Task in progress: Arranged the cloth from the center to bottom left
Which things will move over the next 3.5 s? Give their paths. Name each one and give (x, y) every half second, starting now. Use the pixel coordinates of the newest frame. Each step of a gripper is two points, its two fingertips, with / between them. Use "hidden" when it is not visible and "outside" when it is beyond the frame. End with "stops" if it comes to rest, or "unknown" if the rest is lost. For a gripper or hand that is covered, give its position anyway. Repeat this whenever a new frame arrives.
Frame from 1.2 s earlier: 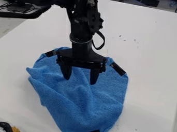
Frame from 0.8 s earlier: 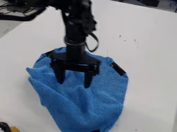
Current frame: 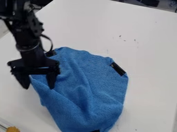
blue cloth: (80, 89) (80, 89) (80, 89) (78, 91) (73, 92) (70, 93) stops
black robot gripper: (27, 89)/(52, 89) (28, 94)/(48, 93) (32, 92)/(41, 92) (32, 104)/(37, 104) (34, 125)/(40, 124) (32, 131)/(47, 128) (12, 101)/(41, 101) (10, 71)/(36, 77)

